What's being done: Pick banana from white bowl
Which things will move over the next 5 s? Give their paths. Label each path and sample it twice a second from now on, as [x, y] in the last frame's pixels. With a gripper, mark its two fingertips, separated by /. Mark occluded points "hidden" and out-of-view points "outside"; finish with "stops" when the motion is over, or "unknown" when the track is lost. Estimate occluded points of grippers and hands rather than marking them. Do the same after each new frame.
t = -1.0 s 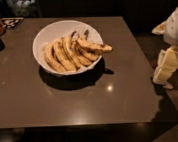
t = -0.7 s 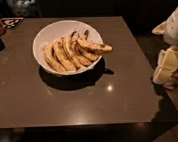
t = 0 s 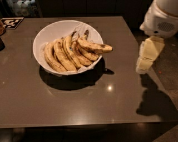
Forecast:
spotted yellow banana: [95, 46] [95, 46] [95, 46] [95, 46] [95, 46] [95, 46] [95, 46] [94, 46] [94, 47] [96, 46] [105, 45]
robot gripper: [141, 72]/[141, 28] [128, 66]/[132, 26] [115, 60]/[122, 24] [104, 54]/[111, 23] [92, 49]/[101, 22] [90, 52]/[99, 28] [87, 57]/[96, 34] [87, 56]/[94, 39] [90, 52]/[92, 44] [92, 52]/[95, 43] [103, 51]/[104, 41]

